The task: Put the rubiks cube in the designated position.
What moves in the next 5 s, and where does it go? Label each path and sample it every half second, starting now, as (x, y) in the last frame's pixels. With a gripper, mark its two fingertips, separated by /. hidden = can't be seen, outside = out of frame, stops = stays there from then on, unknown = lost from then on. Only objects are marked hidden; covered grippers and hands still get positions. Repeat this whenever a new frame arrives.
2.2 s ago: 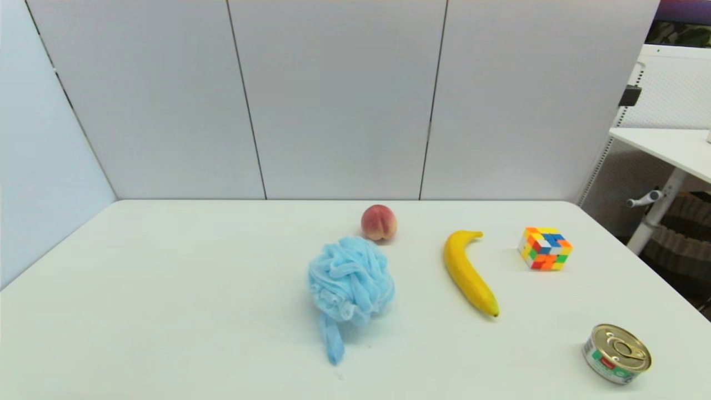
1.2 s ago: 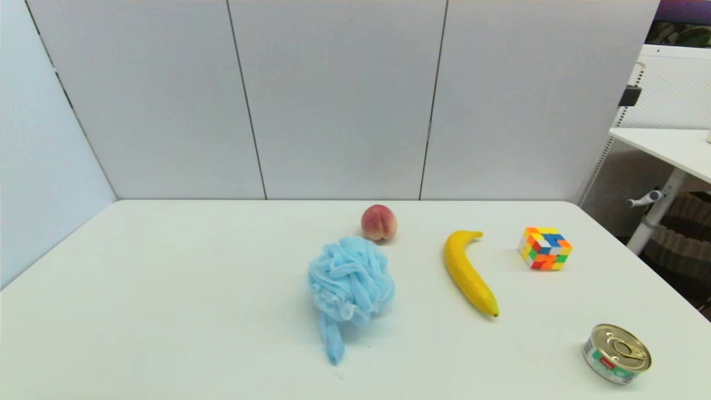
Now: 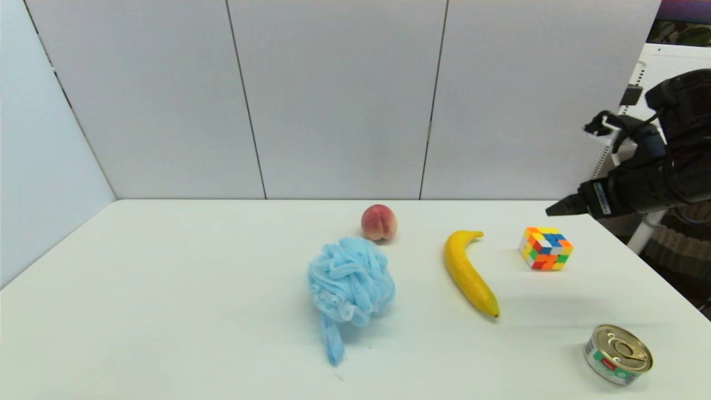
multicolored Rubik's cube: (544, 249) (544, 249) (544, 249) (544, 249) (544, 249) (544, 249) (544, 249) (545, 248) (550, 237) (548, 220) (484, 187)
black robot gripper: (547, 212)/(548, 209) (535, 228)/(537, 223) (524, 244)/(526, 238) (518, 250)/(523, 240) (515, 251)/(524, 234) (513, 250)/(524, 232) (512, 247)/(524, 229) (515, 245)/(526, 227) (521, 235)/(532, 217) (519, 219)/(532, 200) (457, 186)/(474, 168)

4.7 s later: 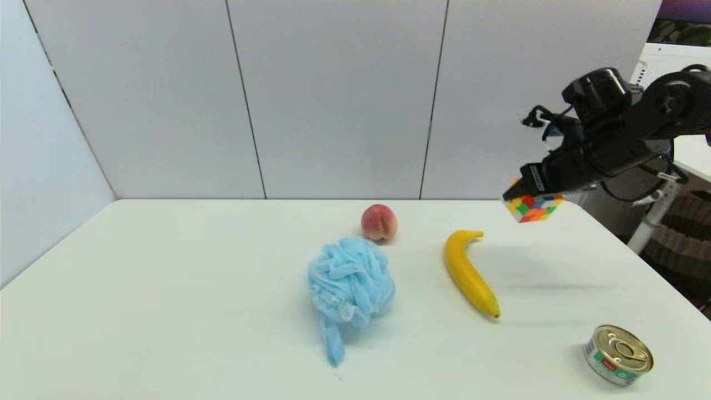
multicolored Rubik's cube: (532, 198) (442, 177) (382, 183) (343, 199) (334, 209) (338, 230) stops
black robot gripper: (503, 198)/(518, 180) (417, 176)/(435, 158) (358, 183)/(379, 165) (320, 201)/(344, 183) (311, 208)/(336, 190) (311, 210)/(335, 191) (314, 167)/(340, 151) (393, 48)/(400, 47) (529, 61)/(531, 63) outside outside

